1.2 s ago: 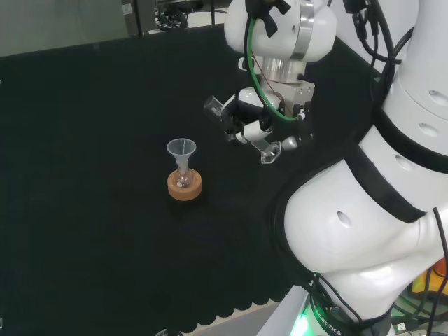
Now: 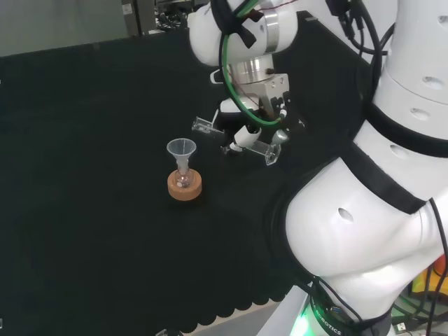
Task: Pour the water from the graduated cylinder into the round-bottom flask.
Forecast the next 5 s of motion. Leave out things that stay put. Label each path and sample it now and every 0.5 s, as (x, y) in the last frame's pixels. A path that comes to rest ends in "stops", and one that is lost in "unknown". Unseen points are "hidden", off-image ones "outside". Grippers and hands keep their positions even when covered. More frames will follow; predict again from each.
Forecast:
clear glass graduated cylinder: (235, 139) (233, 141) (234, 140) (236, 139) (234, 137) (232, 136) (229, 134) (231, 132) (233, 131) stops
robot's hand: (225, 150) (224, 153) (225, 153) (228, 152) (230, 151) (227, 150) (226, 147) (225, 145) (231, 144) stops

